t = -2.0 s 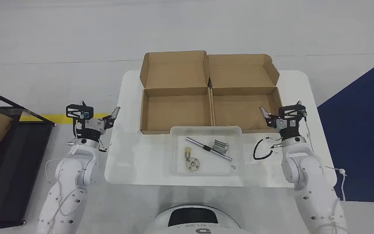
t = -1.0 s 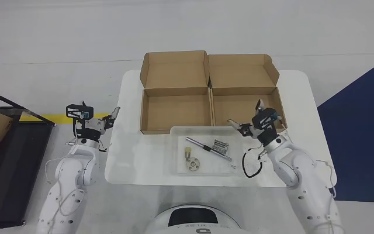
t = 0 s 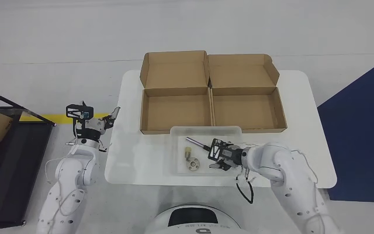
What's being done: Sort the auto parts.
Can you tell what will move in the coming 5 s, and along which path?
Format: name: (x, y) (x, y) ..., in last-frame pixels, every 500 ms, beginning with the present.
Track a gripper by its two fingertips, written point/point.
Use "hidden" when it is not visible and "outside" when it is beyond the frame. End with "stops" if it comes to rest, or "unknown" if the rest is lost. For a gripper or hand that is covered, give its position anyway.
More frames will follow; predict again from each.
ribbed metal cylinder: (220, 147) (220, 147) (219, 148) (218, 150) (216, 155) (215, 155) (214, 153) (212, 149) (211, 146) (223, 121) (237, 103)
metal rod with black band: (209, 149) (209, 149) (208, 151) (207, 153) (205, 156) stops
right gripper: (209, 166)/(216, 140) (211, 162)/(217, 138) (211, 159)/(217, 140) (210, 158)/(216, 142) (212, 157)/(217, 146) (212, 159)/(216, 148) (211, 157)/(215, 146) (210, 154)/(214, 144) (209, 152)/(213, 141) (223, 128)/(224, 115) (237, 108)/(241, 95)

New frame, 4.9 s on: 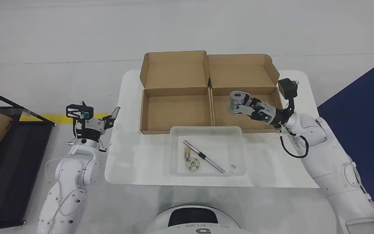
ribbed metal cylinder: (237, 103) (237, 103) (254, 90) (288, 69) (295, 59) (278, 63) (270, 66) (276, 77) (271, 89) (262, 101) (255, 104)
right gripper: (237, 108)/(241, 95) (237, 108)/(241, 95) (256, 92)/(250, 88) (287, 77)/(288, 69) (298, 65)/(291, 62) (283, 66)/(273, 66) (273, 71)/(268, 69) (279, 78)/(272, 80) (273, 88)/(267, 92) (262, 99)/(260, 105) (271, 96)/(265, 101)

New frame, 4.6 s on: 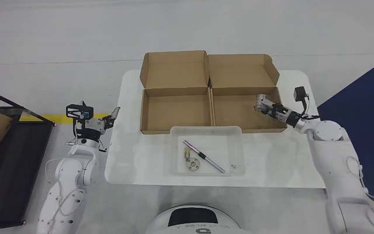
ribbed metal cylinder: (261, 103) (253, 104) (246, 105) (242, 106) stops
right gripper: (260, 101)/(259, 107) (274, 95)/(266, 99) (288, 89)/(274, 91) (268, 99)/(262, 94) (226, 119)/(236, 105) (218, 136)/(229, 114) (208, 146)/(216, 128) (204, 153)/(209, 139) (200, 157)/(206, 146) (199, 158)/(205, 149) (199, 157)/(204, 151)

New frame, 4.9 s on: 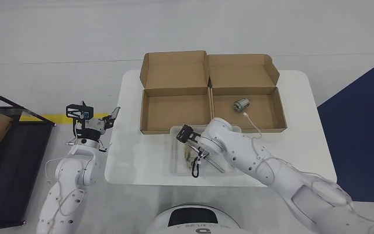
metal rod with black band: (204, 157) (204, 153) (204, 150) (206, 144) (212, 135) (220, 127) (226, 123) (242, 109) (259, 96) (282, 87) (286, 85)
right gripper: (199, 157)/(204, 152) (199, 154)/(203, 149) (200, 150)/(203, 145) (203, 144)/(205, 140) (209, 136)/(212, 130) (217, 130)/(220, 124) (223, 126)/(227, 120) (241, 110)/(241, 107) (261, 96)/(258, 94) (286, 83)/(282, 83) (290, 80)/(285, 81)

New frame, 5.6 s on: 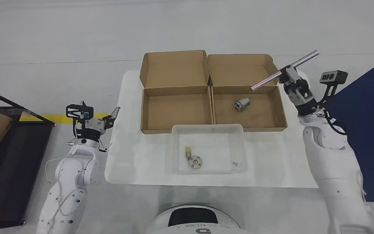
metal rod with black band: (285, 71) (275, 75) (265, 90) (258, 103) (256, 109) stops
left gripper: (119, 107)/(83, 101) (119, 107)/(83, 101) (119, 107)/(83, 101) (119, 107)/(83, 101) (119, 107)/(83, 101) (128, 107)/(93, 96) (148, 105)/(119, 83) (166, 115)/(144, 85) (208, 156)/(203, 129) (204, 164)/(205, 137) (200, 171)/(206, 145)
right gripper: (286, 68)/(281, 73) (277, 73)/(272, 77) (266, 88)/(262, 92) (259, 98)/(259, 104) (260, 96)/(270, 104) (263, 93)/(282, 96) (265, 97)/(284, 96) stops

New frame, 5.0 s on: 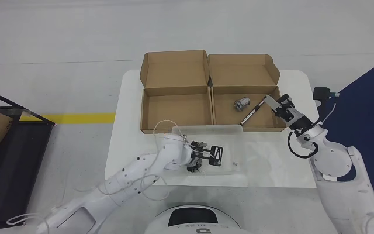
round metal flange: (196, 163) (196, 164) (197, 158) (202, 141) (209, 123) (208, 116) (198, 98) (179, 84) (181, 81) (179, 84) (189, 89)
left gripper: (200, 171)/(206, 145) (201, 172)/(205, 146) (197, 164)/(200, 152) (204, 149)/(204, 134) (215, 133)/(210, 114) (213, 124)/(208, 108) (201, 101)/(196, 92) (187, 92)/(174, 76) (187, 88)/(175, 72) (183, 91)/(176, 77) (195, 97)/(185, 81)

